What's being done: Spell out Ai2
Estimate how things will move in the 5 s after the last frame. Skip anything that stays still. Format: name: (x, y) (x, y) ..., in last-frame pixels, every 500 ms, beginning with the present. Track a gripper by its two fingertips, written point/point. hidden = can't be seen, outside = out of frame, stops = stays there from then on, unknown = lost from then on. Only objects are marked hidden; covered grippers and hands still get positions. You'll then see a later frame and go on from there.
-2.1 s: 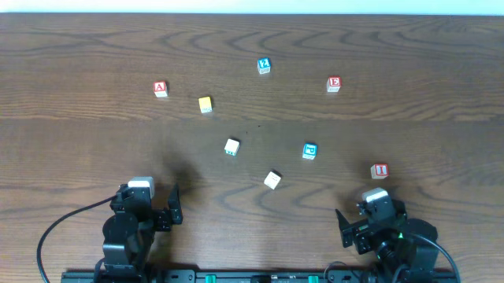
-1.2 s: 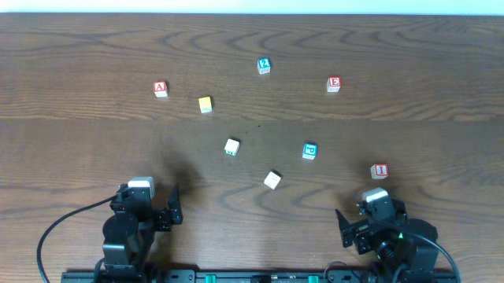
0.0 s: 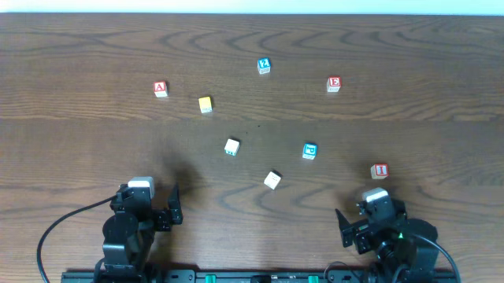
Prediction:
robot's right gripper: (338, 211)/(376, 196) (317, 204)/(349, 180) (337, 208)/(362, 165) (348, 154)/(366, 163) (365, 147)/(393, 172) (367, 164)/(402, 174) (367, 168)/(398, 168) (370, 176)/(382, 176) (367, 171)/(376, 172) (327, 96)/(336, 97) (255, 114)/(264, 115)

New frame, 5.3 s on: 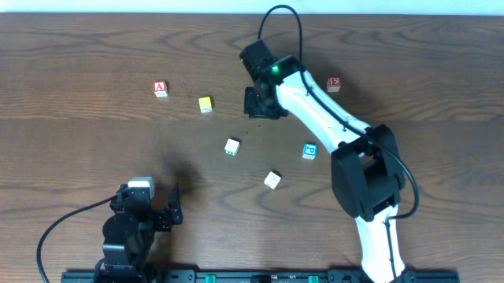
robot's right gripper: (255, 114)/(264, 114) (256, 128)/(265, 128) (256, 130)/(266, 130) (246, 121)/(270, 122) (251, 47)/(281, 50) (252, 66)/(280, 65) (257, 62)/(278, 61) (259, 66)/(272, 65) (262, 67)/(270, 67) (282, 64)/(292, 64) (274, 119)/(283, 118)

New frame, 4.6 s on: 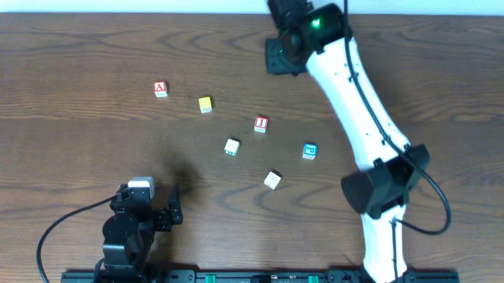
robot's right gripper: (278, 64)/(289, 63) (277, 123)/(287, 123) (273, 128)/(282, 129) (273, 122)/(282, 123) (271, 124)/(279, 125) (270, 124)/(280, 125) (270, 124)/(282, 125) (273, 106)/(288, 108) (255, 77)/(255, 77) (261, 97)/(261, 97) (278, 132)/(278, 132)

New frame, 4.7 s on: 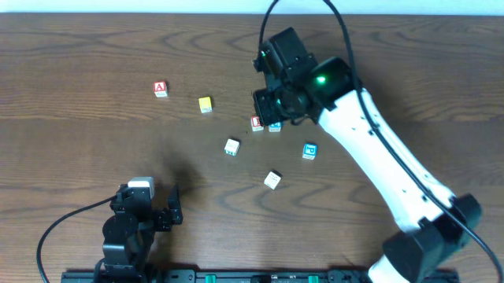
robot's left gripper: (137, 185)/(175, 186) (142, 183)/(178, 182) (158, 175)/(186, 172) (124, 141)/(161, 128) (131, 81)/(168, 78) (134, 84)/(167, 81) (144, 93)/(171, 91) (150, 92)/(166, 91) (152, 89)/(167, 88) (155, 93)/(166, 92) (156, 93)/(165, 92)
robot's right gripper: (265, 111)/(265, 111) (296, 174)/(305, 169) (295, 211)/(332, 188) (284, 192)/(320, 168) (281, 172)/(319, 148) (282, 170)/(321, 148) (277, 168)/(316, 148) stops

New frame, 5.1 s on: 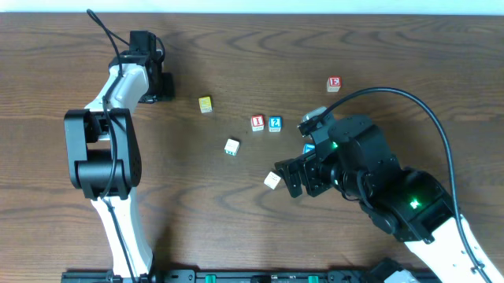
robot's left gripper: (156, 94)/(165, 93) (164, 96)/(174, 95) (238, 117)/(247, 118) (235, 124)/(244, 125) (236, 126)/(245, 126) (238, 127)/(247, 127) (239, 125)/(247, 125) (239, 126)/(248, 126) (239, 126)/(248, 126) (236, 128)/(249, 129) (234, 139)/(246, 140)
robot's right gripper: (276, 166)/(315, 146) (284, 160)/(323, 142) (334, 147)/(375, 140) (330, 149)/(370, 140) (328, 149)/(367, 141) (328, 150)/(366, 141) stops

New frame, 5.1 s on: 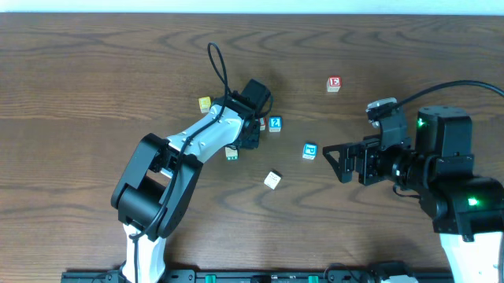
white block with green side: (232, 153) (230, 165) stops
robot's left gripper: (234, 141)/(245, 142) (229, 154)/(229, 154) (214, 120)/(218, 120) (222, 118)/(222, 118) (229, 119)/(230, 119) (230, 117)/(231, 117) (232, 117)/(232, 117) (232, 117)/(233, 117) (236, 120)/(236, 120) stops
robot's right gripper: (324, 150)/(362, 141) (323, 151)/(360, 141) (321, 126)/(340, 123) (297, 118)/(297, 118) (289, 124)/(289, 124) (288, 120)/(288, 120) (288, 120)/(288, 120) (287, 122)/(287, 122) (284, 121)/(284, 121) (281, 122)/(281, 122) (278, 124)/(278, 124)

